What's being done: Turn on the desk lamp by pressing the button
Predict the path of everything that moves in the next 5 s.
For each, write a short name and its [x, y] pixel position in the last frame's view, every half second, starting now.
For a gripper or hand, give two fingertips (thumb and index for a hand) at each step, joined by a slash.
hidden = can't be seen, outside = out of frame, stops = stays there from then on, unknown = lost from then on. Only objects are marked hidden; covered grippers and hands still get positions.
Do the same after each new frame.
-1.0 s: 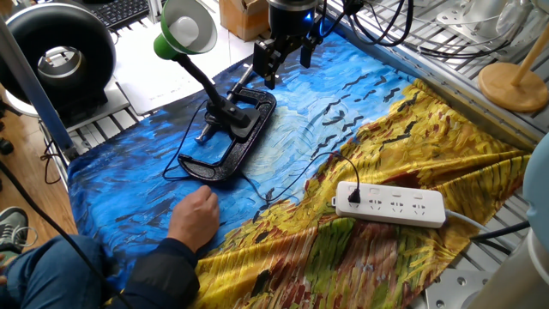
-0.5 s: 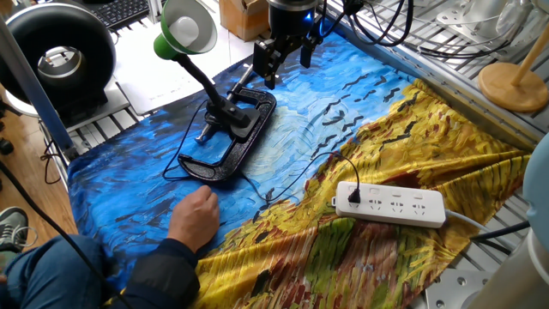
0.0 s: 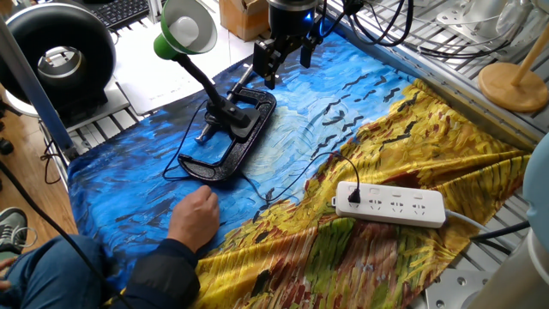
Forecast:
green gooseneck desk lamp: [204, 70] [204, 70] [204, 70] [204, 70] [212, 64] [239, 49] [300, 46] [320, 48] stops
black C-clamp: [229, 132] [229, 132] [229, 132] [229, 132] [234, 124] [255, 106] [306, 93] [321, 91] stops
hand on the left: [9, 285]/[15, 259] [8, 280]/[5, 262] outside [128, 197]/[136, 185] [141, 196]/[149, 187] stops
hand on the right: [194, 194]/[207, 186] [194, 194]/[207, 186] [197, 192]/[211, 186] [210, 185]/[235, 186] [208, 155]/[230, 171] [219, 129]/[234, 144] [249, 104]/[265, 121] [223, 109]/[239, 111] [172, 176]/[184, 167] [174, 188]/[184, 180] [174, 188]/[184, 180]
gripper: [268, 85]/[301, 67] [270, 85]/[294, 72] [275, 72]/[276, 72] [268, 66]/[268, 65] [246, 66]/[247, 66] [239, 72]/[239, 72] [257, 62]/[258, 62] [281, 42]/[281, 42] [290, 36]/[290, 35] [301, 29]/[301, 29] [310, 26]/[310, 26]

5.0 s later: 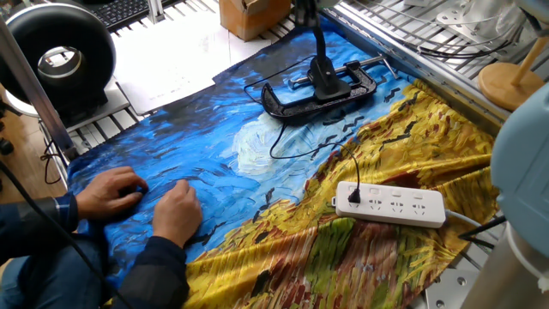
green gooseneck desk lamp: [322, 48] [322, 48] [322, 48] [322, 48] [298, 53] [287, 58] stops
black C-clamp: [323, 91] [323, 91] [323, 91] [323, 91] [305, 101] [295, 109] stops
hand on the right: [174, 188]/[184, 180] [181, 182]/[194, 175] [241, 122]/[253, 113] [268, 100]/[282, 94] [249, 116]/[260, 110] [241, 128]/[251, 122] stops
gripper: [310, 27]/[310, 27] [321, 47]/[321, 47] [325, 60]/[325, 60] [329, 70]/[329, 70] [330, 79]/[330, 79] [323, 91]/[323, 90] [306, 93]/[306, 93] [301, 95]/[301, 95] stops

